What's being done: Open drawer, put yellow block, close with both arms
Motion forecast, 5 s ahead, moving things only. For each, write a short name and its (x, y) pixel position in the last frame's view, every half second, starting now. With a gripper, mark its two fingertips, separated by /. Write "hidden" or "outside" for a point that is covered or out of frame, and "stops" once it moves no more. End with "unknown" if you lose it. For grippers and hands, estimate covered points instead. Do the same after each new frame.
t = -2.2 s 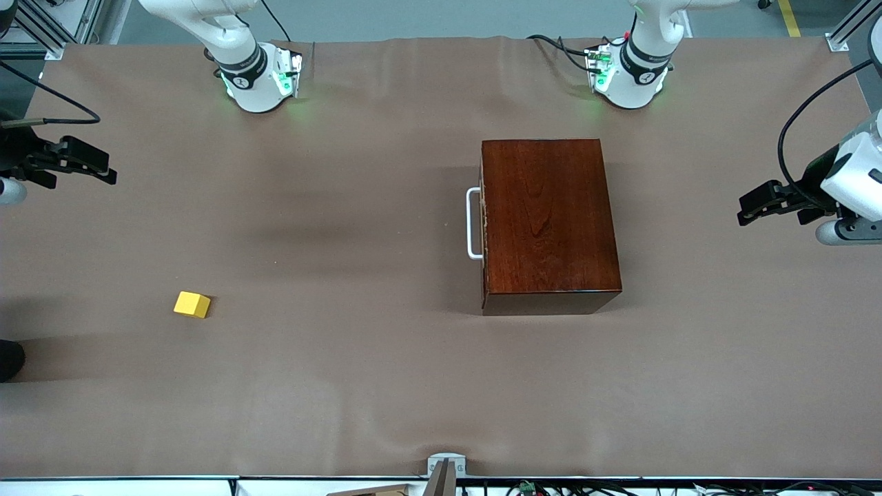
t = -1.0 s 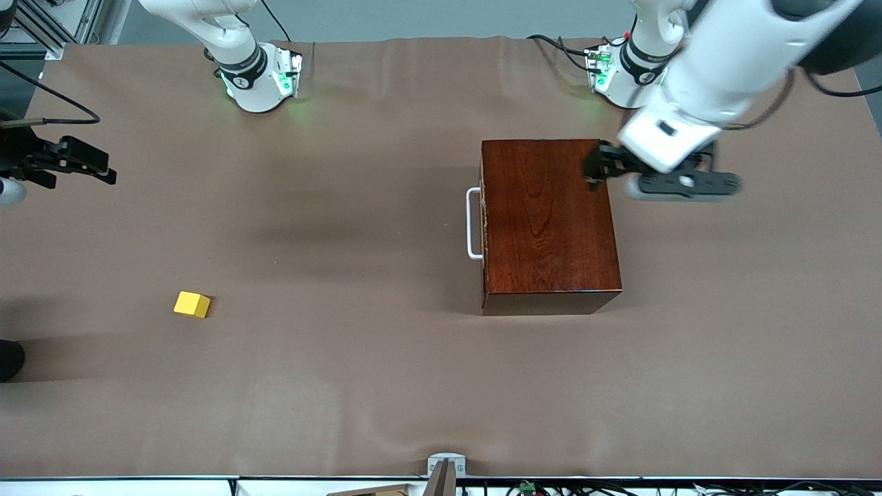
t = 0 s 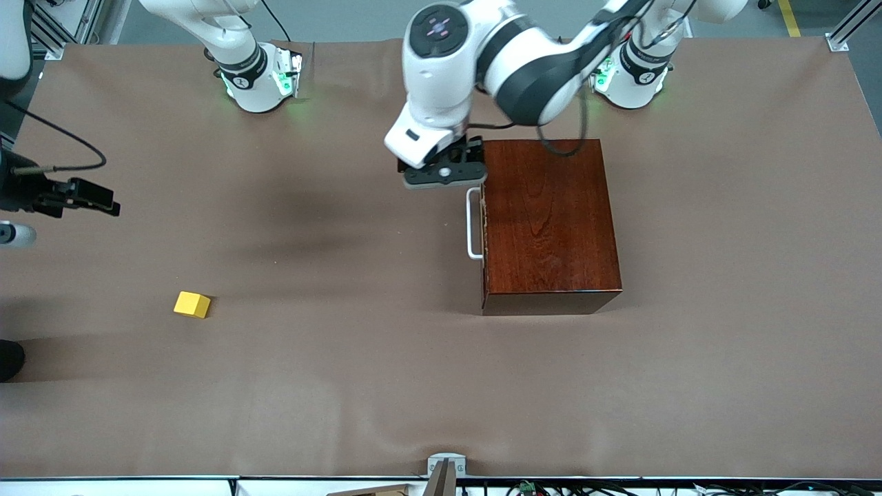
wooden drawer with white handle: (533, 225) (533, 225) (533, 225) (533, 225) (533, 225) (526, 225) (514, 225) (500, 225) (489, 225) (477, 225) (472, 225)
robot's left gripper: (417, 178)/(463, 174) (422, 207)/(463, 203) (425, 220)/(464, 217) (428, 221)/(466, 217) (433, 224)/(471, 219) (431, 225)/(469, 221) (409, 225)/(447, 221) (397, 227)/(435, 222) (385, 225)/(424, 222) (373, 223)/(412, 221) (369, 221)/(408, 221)
robot's right gripper: (64, 213)/(117, 211) (68, 235)/(117, 237) (92, 247)/(138, 250) (115, 274)/(157, 277) (136, 291)/(175, 293) (140, 308)/(174, 315) (163, 315)/(198, 318) (169, 306)/(203, 308) (167, 306)/(203, 307) (178, 303)/(199, 304) (174, 303)/(195, 301)

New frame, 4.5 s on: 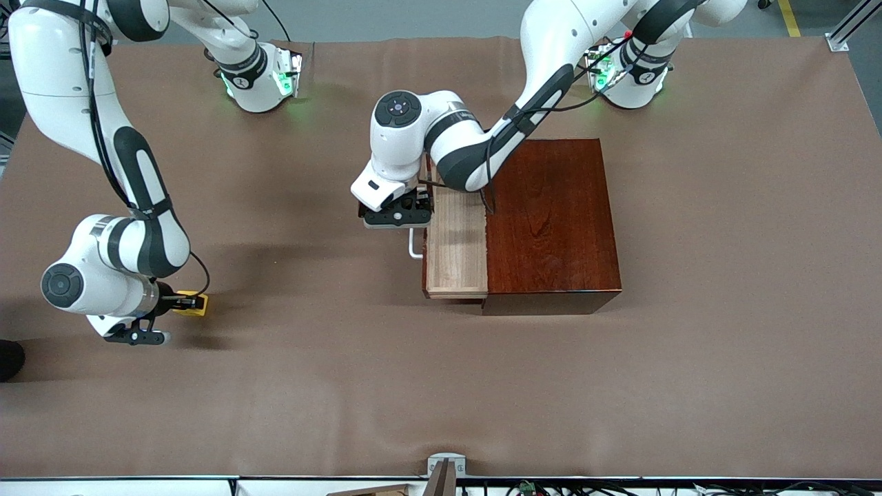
yellow block: (190, 303) (185, 303) (163, 314) (153, 324) (147, 327) (143, 332) (166, 341) (235, 328) (309, 305) (389, 264) (423, 237)
robot's left gripper: (374, 223)/(412, 221) (369, 221)/(408, 221) (363, 219)/(402, 219) (358, 218)/(397, 218) (358, 215)/(397, 214) (353, 200)/(394, 197) (466, 170)/(518, 168) (636, 178)/(694, 178) (688, 175)/(744, 171) (696, 176)/(752, 169) (696, 176)/(752, 170)
robot's right gripper: (178, 303)/(199, 304) (175, 302)/(196, 301) (149, 317)/(172, 308) (136, 330)/(159, 317) (133, 333)/(155, 317) (128, 340)/(150, 321) (153, 354)/(171, 330) (221, 341)/(233, 315) (299, 315)/(303, 289) (388, 269)/(389, 244) (422, 241)/(423, 218)

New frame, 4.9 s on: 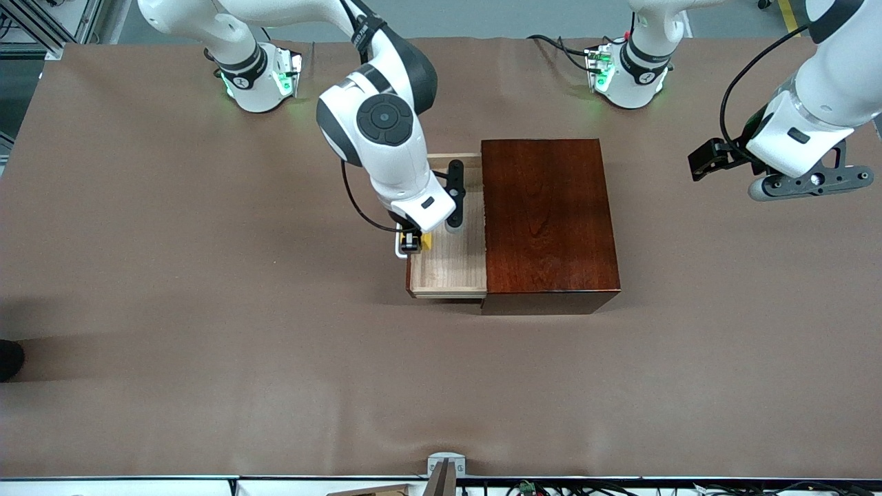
yellow block: (420, 240) (432, 228) (445, 220) (452, 222) stops
robot's left gripper: (696, 176)/(752, 170) (695, 176)/(751, 170) (695, 176)/(751, 170) (695, 176)/(750, 170) (694, 176)/(750, 170) (694, 176)/(750, 170) (695, 177)/(750, 171) (696, 179)/(752, 173) (636, 179)/(691, 184) (488, 125)/(536, 149) (410, 125)/(434, 160)
robot's right gripper: (417, 245)/(418, 222) (438, 232)/(437, 210) (450, 231)/(448, 209) (455, 231)/(452, 209) (456, 242)/(453, 205) (432, 241)/(436, 202) (370, 261)/(395, 224) (247, 313)/(292, 287) (104, 328)/(158, 315) (59, 285)/(113, 280) (69, 236)/(123, 231)

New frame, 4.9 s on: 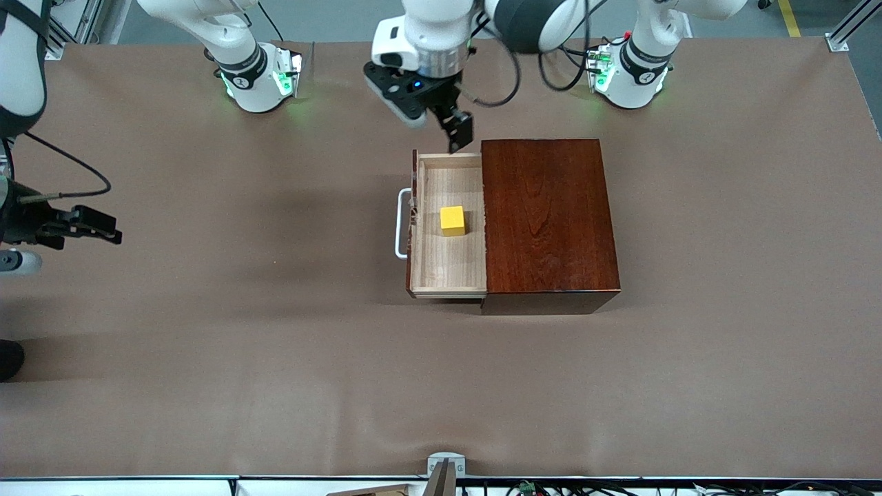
yellow block: (452, 220) (452, 220) (452, 220) (452, 220) (455, 220) (473, 220) (491, 220) hidden hidden hidden hidden
wooden drawer with white handle: (462, 225) (462, 225) (462, 225) (462, 225) (465, 225) (483, 225) (502, 225) (528, 225) stops
robot's left gripper: (421, 120)/(451, 151) (381, 154)/(387, 193) (396, 202)/(398, 239) (387, 210)/(388, 245) (402, 206)/(403, 242) (423, 200)/(423, 236) (443, 199)/(444, 236) (470, 197)/(473, 234) (476, 197)/(479, 234) (457, 205)/(458, 241) (427, 185)/(454, 215)
robot's right gripper: (66, 244)/(119, 238) (86, 211)/(138, 208) (61, 181)/(115, 179) (68, 187)/(125, 184) (61, 201)/(119, 198) (51, 202)/(106, 201) (47, 202)/(98, 203) (50, 202)/(101, 202) (49, 198)/(101, 199) stops

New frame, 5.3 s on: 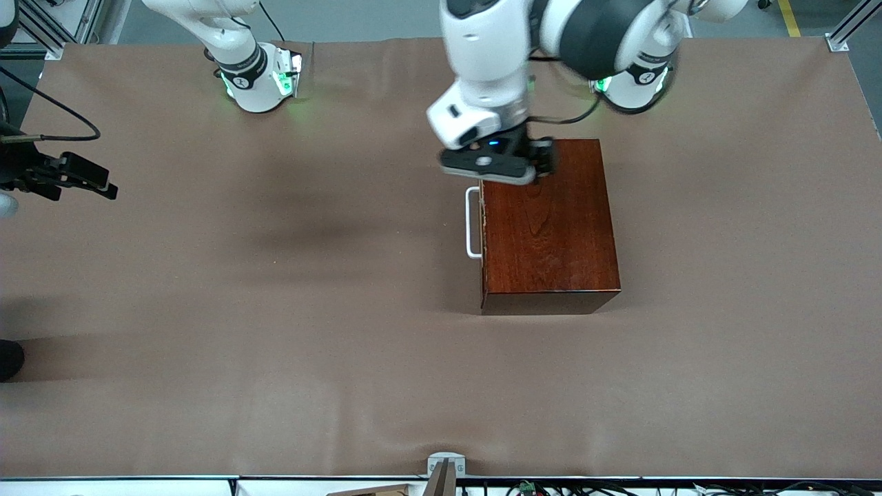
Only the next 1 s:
robot's left gripper: (478, 173)/(527, 183) (606, 167)/(665, 158) (692, 173)/(748, 157)

